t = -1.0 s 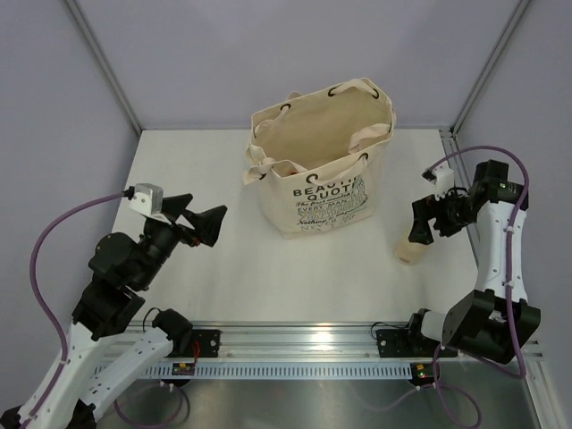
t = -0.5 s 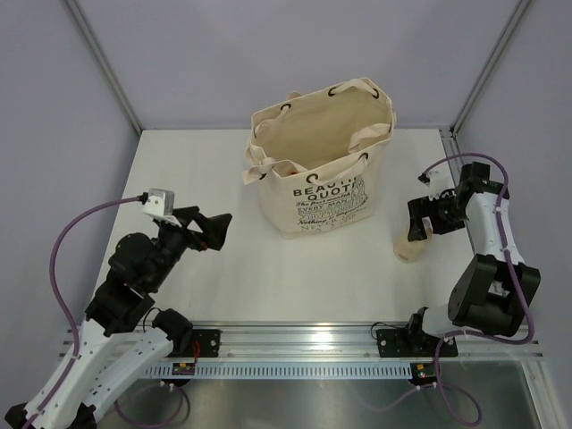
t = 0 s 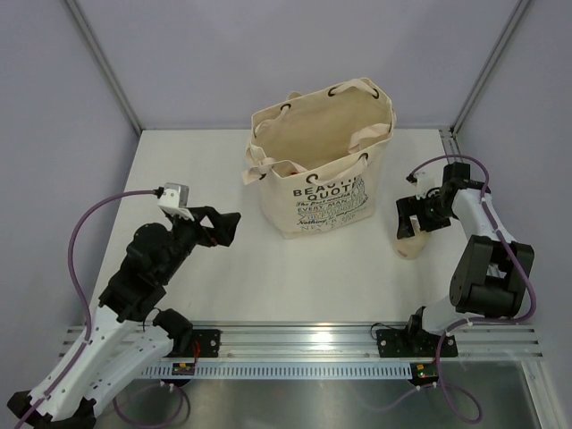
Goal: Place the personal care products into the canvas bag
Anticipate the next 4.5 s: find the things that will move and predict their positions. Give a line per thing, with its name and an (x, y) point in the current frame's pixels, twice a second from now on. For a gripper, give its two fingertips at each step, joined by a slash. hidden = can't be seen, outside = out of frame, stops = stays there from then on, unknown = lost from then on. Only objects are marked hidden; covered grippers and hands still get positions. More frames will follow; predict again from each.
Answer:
cream lotion bottle: (414, 240) (412, 239) (412, 231) (414, 218) (421, 155) (382, 93) (322, 146) hidden hidden hidden
robot's left gripper: (209, 208)/(239, 213) (212, 206)/(242, 211) (213, 207)/(242, 212) (213, 208)/(242, 213) (213, 208)/(243, 212) (210, 204)/(240, 208) (202, 212)/(232, 213) (202, 217)/(232, 218) (202, 220)/(233, 221) (197, 223)/(227, 224)
robot's right gripper: (398, 237)/(423, 230) (398, 236)/(420, 229) (398, 227)/(420, 224) (405, 205)/(424, 211) (419, 139)/(431, 149) (384, 75)/(390, 78) (309, 142)/(326, 132) (320, 162)/(339, 145) (338, 122)/(364, 106) (424, 140)/(464, 139)

